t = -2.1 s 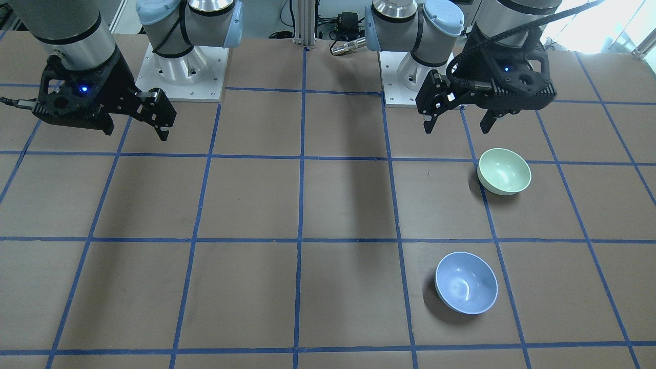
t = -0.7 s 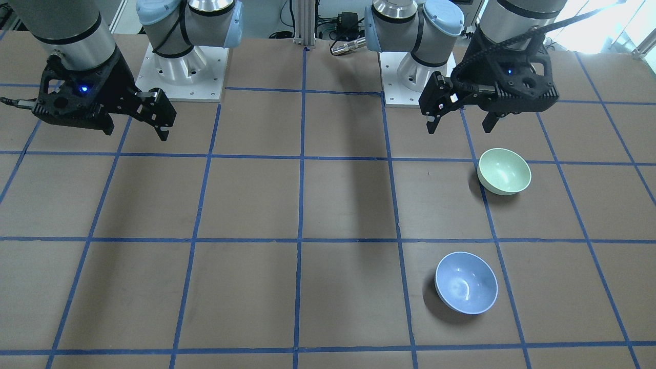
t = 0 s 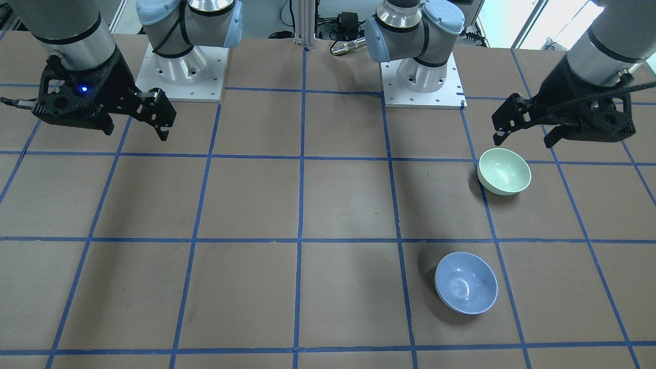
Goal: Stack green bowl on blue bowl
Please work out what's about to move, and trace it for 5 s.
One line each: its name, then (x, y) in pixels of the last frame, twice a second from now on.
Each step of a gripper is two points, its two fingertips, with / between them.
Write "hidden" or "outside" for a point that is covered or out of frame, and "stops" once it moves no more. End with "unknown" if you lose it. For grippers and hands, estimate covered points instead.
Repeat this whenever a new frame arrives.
robot's left gripper: (543, 144)/(496, 142) (576, 148)/(539, 145) (563, 159)/(533, 155) (547, 174)/(517, 169) (539, 179)/(511, 174) (529, 179)/(503, 173) (525, 178)/(499, 172) (520, 179)/(498, 174) (511, 179)/(503, 177) stops

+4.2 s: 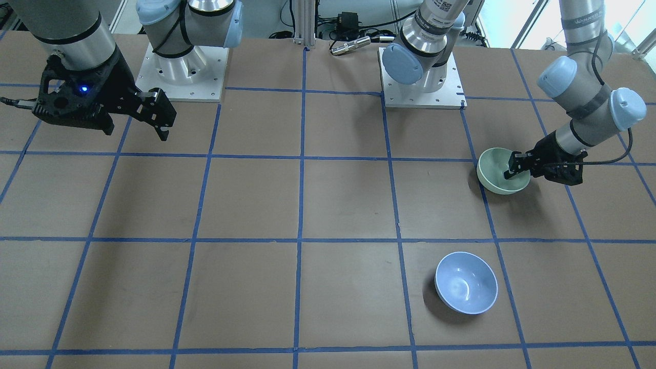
green bowl: (503, 171) (504, 171) (505, 170) (505, 170) (511, 186) (518, 203) (524, 219) (504, 247) (497, 256) (492, 262) (486, 268)
robot's left gripper: (510, 179)/(504, 177) (511, 179)/(506, 178) (513, 178)/(509, 177) (517, 178)/(514, 177) (541, 175)/(538, 174) (545, 192)/(542, 192) (533, 224)/(530, 223) (512, 250)/(510, 250) (502, 265)/(500, 265) (498, 271)/(495, 271) (494, 271)/(492, 271)

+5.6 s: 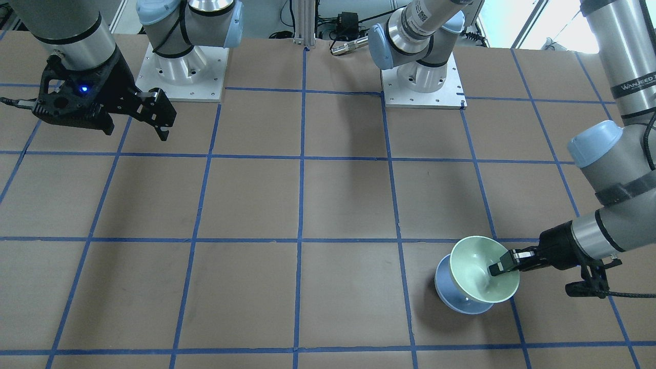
green bowl: (485, 270) (479, 274) (473, 279) stops
robot's left gripper: (493, 272)/(490, 272) (492, 273)/(489, 273) (496, 276)/(488, 276) (504, 276)/(489, 276) (514, 261)/(489, 262) (498, 224)/(458, 225) (485, 167)/(435, 166) (482, 124)/(430, 121) (483, 114)/(431, 112) stops

